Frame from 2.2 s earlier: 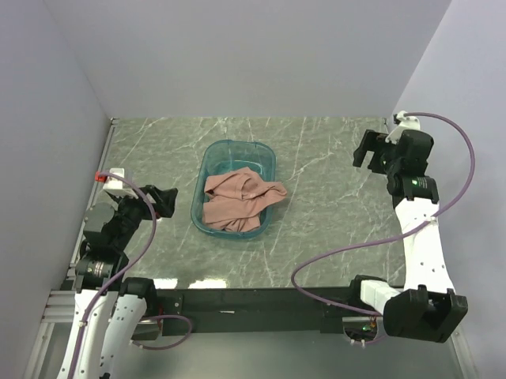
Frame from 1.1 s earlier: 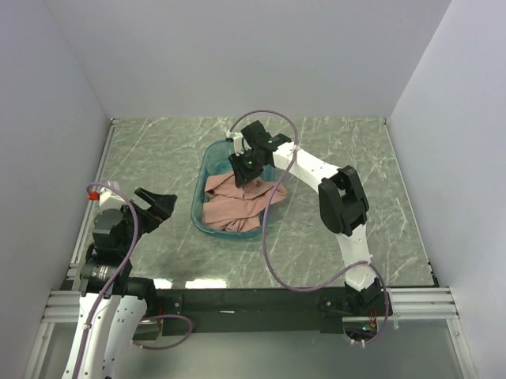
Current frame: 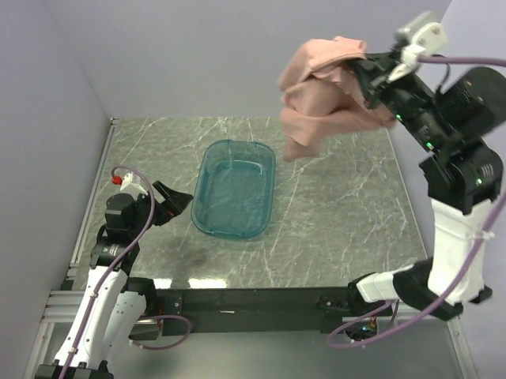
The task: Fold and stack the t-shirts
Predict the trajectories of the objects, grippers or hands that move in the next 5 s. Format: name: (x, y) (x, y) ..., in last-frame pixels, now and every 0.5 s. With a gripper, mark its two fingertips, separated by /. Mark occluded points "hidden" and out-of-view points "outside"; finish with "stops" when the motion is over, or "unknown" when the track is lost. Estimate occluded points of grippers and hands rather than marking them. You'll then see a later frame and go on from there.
pink printed t-shirt: (330, 96) (326, 177) (320, 197) (328, 212) (328, 212) (328, 212) (328, 212) (328, 212) (328, 212) (329, 208) (331, 197)
teal plastic bin: (234, 189) (234, 189) (234, 189) (235, 188) (231, 182) (175, 158) (150, 150) (138, 145) stops
robot's left gripper: (175, 205)/(191, 196) (175, 207)/(192, 197) (176, 205)/(194, 196) (183, 207)/(200, 198) (201, 193)/(203, 193) (139, 171)/(142, 171) (104, 162)/(115, 160) (105, 150)/(133, 140) (195, 211)/(213, 207) (213, 220)/(229, 215) (259, 207)/(276, 208)
robot's right gripper: (346, 54)/(346, 54) (320, 136)/(320, 136) (350, 160)/(350, 160) (333, 191)/(354, 183) (312, 198)/(328, 189) (311, 197)/(326, 188) (311, 197)/(326, 187) (329, 195)/(344, 182) (315, 199)/(326, 185) (322, 180)/(322, 180) (344, 145)/(344, 145)

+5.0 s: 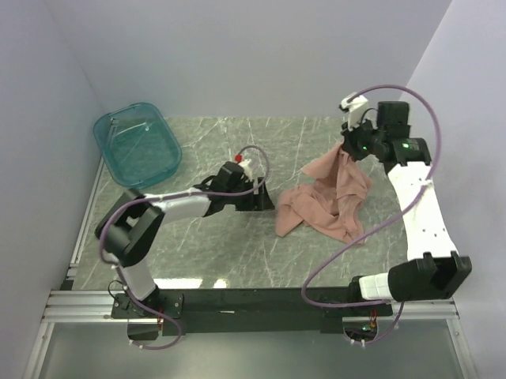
pink printed t-shirt: (330, 198) (334, 185) (329, 166) (314, 180) (297, 222) (299, 223) (299, 223) (312, 209) (325, 197) (328, 200) (327, 194)
robot's left gripper: (257, 208)/(274, 208) (280, 215)/(283, 216) (250, 181)/(250, 181) (230, 213)/(230, 213) (228, 252)/(249, 257) (241, 208)/(258, 206) (244, 208)/(260, 207) (252, 202)/(267, 208) (264, 197)/(277, 207) (292, 205)/(303, 216) (300, 212)/(300, 212)
robot's right gripper: (342, 147)/(342, 147) (363, 132)/(363, 132) (390, 88)/(390, 88) (389, 108)/(389, 108) (371, 194)/(389, 191) (343, 200)/(356, 196) (346, 199)/(346, 199) (380, 120)/(380, 120) (385, 110)/(385, 110) (381, 122)/(381, 122) (379, 127)/(379, 127)

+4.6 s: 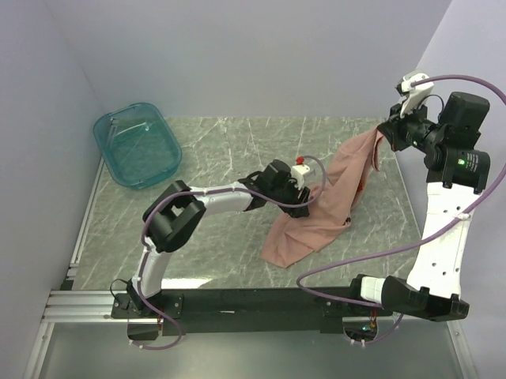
pink printed t-shirt: (328, 201) (326, 191) (311, 171) (288, 219) (283, 234) (283, 234) (283, 234) (283, 234) (278, 226) (263, 207) (280, 142)
robot's left gripper: (300, 206)/(308, 214) (291, 205)/(291, 205) (248, 146)/(248, 146) (237, 263)/(245, 268) (224, 227)/(239, 227) (247, 218)/(257, 219) (243, 223)/(253, 224) (247, 226)/(250, 226) (245, 203)/(245, 203) (197, 168)/(197, 168) (180, 85)/(180, 85)
robot's right gripper: (380, 125)/(380, 125) (380, 123)/(380, 123) (385, 103)/(385, 103) (359, 188)/(359, 188) (353, 211)/(353, 211) (351, 208)/(351, 208) (351, 208)/(351, 208) (351, 208)/(351, 208) (357, 190)/(357, 190) (362, 166)/(362, 166) (397, 88)/(397, 88)

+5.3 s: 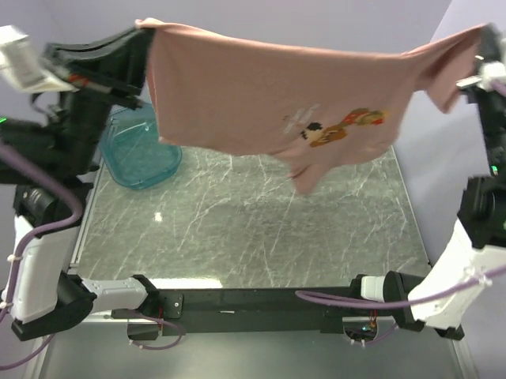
pink printed t-shirt: (293, 96) (294, 145) (277, 226) (266, 223) (266, 223) (266, 223) (279, 220) stops
robot's left gripper: (147, 21)/(147, 21) (132, 53)/(132, 53) (187, 175)/(187, 175) (168, 137)/(194, 130) (179, 213)/(197, 201) (190, 233)/(203, 220) (191, 225)/(205, 212) (185, 200)/(202, 189) (185, 195)/(202, 185) stops
robot's right gripper: (484, 22)/(484, 22) (496, 1)/(496, 1) (340, 131)/(340, 131) (335, 131)/(351, 123) (336, 195)/(346, 193) (341, 197)/(341, 197) (366, 158)/(377, 155) (332, 144)/(341, 144) (321, 139)/(328, 140) (323, 138)/(329, 140) (323, 139)/(325, 140)

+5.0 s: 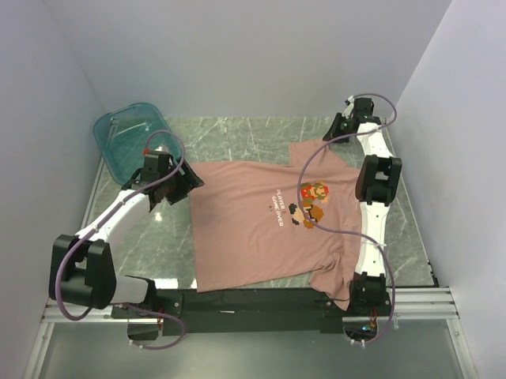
pink printed t-shirt: (279, 220) (280, 219) (281, 218) (282, 216) (282, 215) (281, 213) (296, 109) (303, 115) (286, 179) (278, 212) (275, 203)
robot's left gripper: (187, 194)/(203, 183) (195, 167)/(208, 158) (189, 167)/(201, 163) (192, 164)/(203, 161) (202, 160)/(202, 160) (194, 138)/(194, 138) (140, 59)/(140, 59) (84, 48)/(84, 48) (148, 89)/(148, 89) (195, 155)/(195, 155) (197, 121)/(197, 121)
robot's right gripper: (323, 139)/(324, 140) (327, 132)/(327, 132) (338, 132)/(338, 132) (347, 133)/(347, 133) (344, 141)/(344, 141) (328, 128)/(328, 128) (445, 1)/(445, 1) outside (423, 43)/(423, 43) (342, 138)/(342, 138) (347, 111)/(347, 111)

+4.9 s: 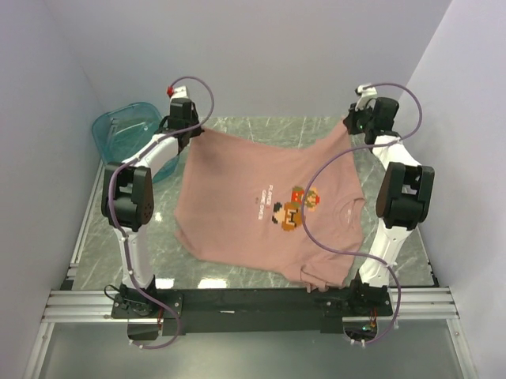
pink printed t-shirt: (274, 205) (277, 198) (278, 196) (278, 199) (277, 203) (276, 206) stops
robot's left gripper: (198, 127)/(198, 127) (194, 121)/(194, 121) (195, 130)/(195, 130) (192, 132)/(192, 132) (187, 133)/(187, 133) (188, 138)/(188, 138) (189, 144)/(190, 143) (179, 136)/(192, 134) (163, 141)/(186, 137) (188, 140)/(200, 138) (195, 152)/(204, 151)
robot's right gripper: (344, 121)/(344, 121) (347, 111)/(347, 111) (350, 120)/(350, 120) (349, 132)/(349, 132) (347, 144)/(347, 144) (344, 158)/(344, 158) (345, 163)/(345, 163) (344, 168)/(344, 168) (343, 177)/(343, 177) (351, 155)/(351, 155) (355, 158)/(355, 158)

